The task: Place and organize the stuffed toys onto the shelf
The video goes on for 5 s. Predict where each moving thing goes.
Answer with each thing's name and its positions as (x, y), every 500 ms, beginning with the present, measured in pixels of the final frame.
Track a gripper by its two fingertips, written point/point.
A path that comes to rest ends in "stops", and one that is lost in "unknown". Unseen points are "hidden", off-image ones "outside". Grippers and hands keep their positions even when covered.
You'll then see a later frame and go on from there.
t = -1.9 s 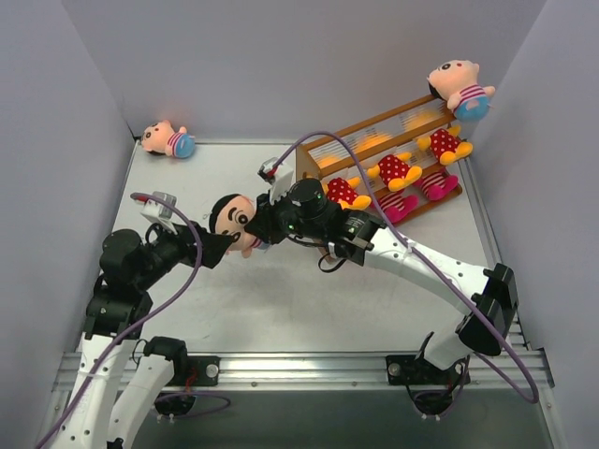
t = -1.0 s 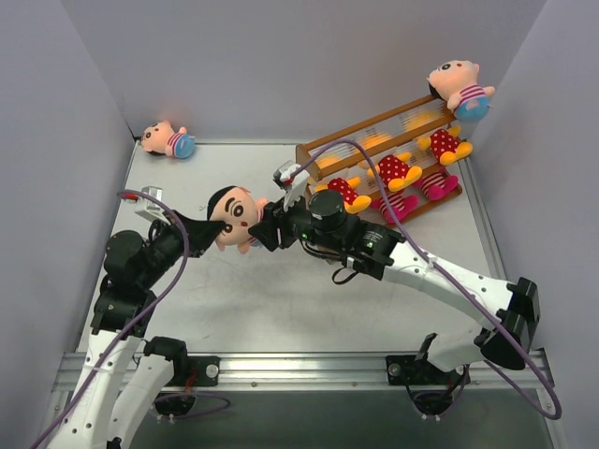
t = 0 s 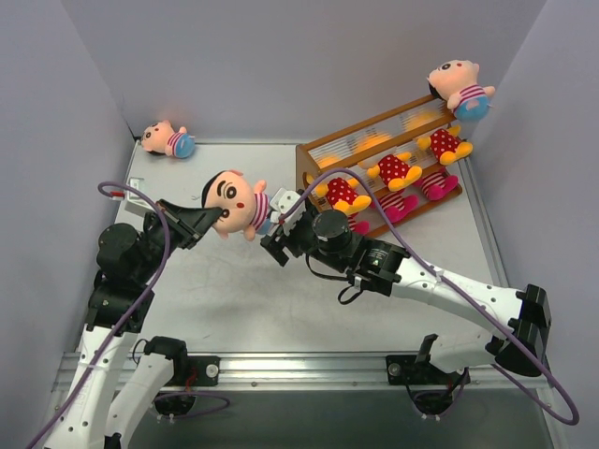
boy plush doll in striped shirt and blue shorts: (239, 204) (242, 208) (243, 208) (248, 207) (300, 165) (355, 134) (389, 118) (397, 114) stops
robot's left gripper: (220, 208)/(220, 208) (224, 211)/(224, 211) (226, 210)/(226, 210) (221, 208)/(230, 203) (185, 180)/(208, 176) (177, 219)/(210, 217) (176, 235)/(209, 234) stops
robot's right gripper: (262, 238)/(282, 211) (251, 231)/(269, 201) (244, 230)/(255, 210) (252, 217)/(254, 214) (303, 172)/(305, 169) (384, 120)/(387, 117) (385, 118)/(388, 116) (395, 115)/(398, 113) (390, 113)/(394, 110) (385, 114)/(400, 105) (380, 115)/(405, 102)

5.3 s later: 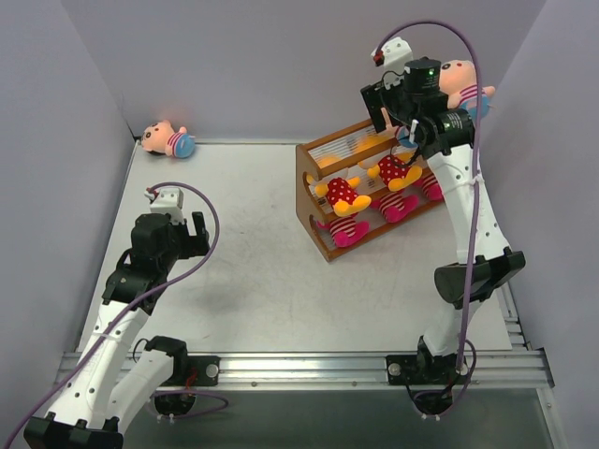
boy plush doll in striped shirt and blue shorts: (168, 140) (168, 140) (168, 140) (168, 140) (168, 140) (168, 140) (171, 140) (176, 145) (190, 157) (212, 169) (228, 186)
robot's left gripper: (174, 234)/(207, 233) (173, 234)/(206, 233) (172, 233)/(205, 231) (175, 197)/(205, 187) (144, 167)/(166, 149) (156, 161)/(168, 148) (165, 153)/(174, 143) (178, 151)/(178, 151) (185, 169)/(185, 169) (218, 182)/(218, 182) (226, 202)/(226, 202)
robot's right gripper: (379, 113)/(414, 95) (379, 107)/(422, 90) (412, 124)/(464, 112) (394, 171)/(438, 157) (369, 186)/(405, 168) (353, 186)/(386, 168) (344, 186)/(376, 168) (338, 188)/(370, 168) (332, 185)/(364, 160) (271, 234)/(295, 206) (253, 202)/(279, 186)

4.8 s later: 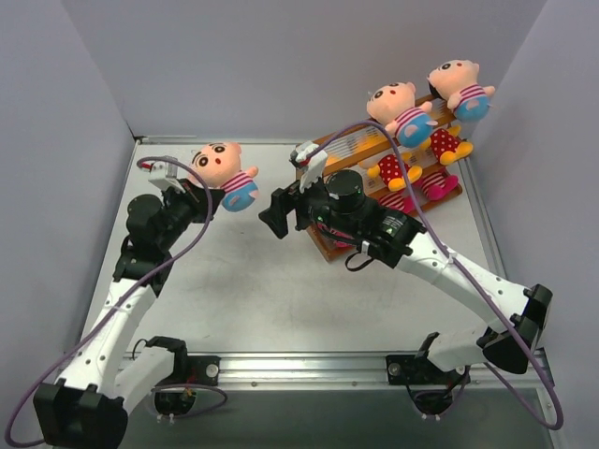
boy plush doll in striped shirt and blue shorts: (225, 174) (233, 195) (240, 205) (243, 204) (255, 186) (312, 134) (342, 127) (334, 135) (331, 138) stops
robot's left gripper: (222, 190)/(222, 190) (230, 213)/(230, 213) (239, 221)/(239, 221) (242, 221)/(242, 221) (219, 211)/(248, 220) (202, 219)/(233, 223) (185, 238)/(218, 237) (178, 240)/(212, 238) stops
robot's right gripper: (260, 215)/(286, 195) (243, 196)/(270, 182) (233, 205)/(259, 192) (243, 198)/(246, 197) (251, 176)/(255, 175) (314, 127)/(318, 125) (342, 118)/(346, 117) (334, 126)/(337, 125) (328, 129)/(333, 127) stops

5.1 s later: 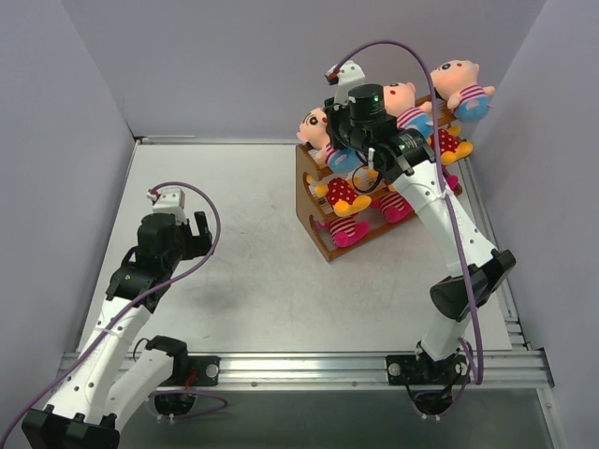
robot's left gripper: (177, 237)/(210, 234) (178, 237)/(210, 234) (178, 237)/(210, 234) (178, 237)/(210, 234) (177, 236)/(209, 233) (176, 235)/(209, 233) (159, 233)/(194, 230) (106, 257)/(145, 250) (104, 273)/(142, 264) (112, 272)/(149, 263) unknown
robot's right gripper: (327, 130)/(332, 128) (330, 131)/(335, 129) (324, 134)/(340, 128) (319, 132)/(350, 121) (320, 128)/(354, 116) (331, 135)/(367, 122) (408, 141)/(461, 136) (487, 204)/(540, 213) (499, 244)/(549, 253) (482, 244)/(531, 251) unknown

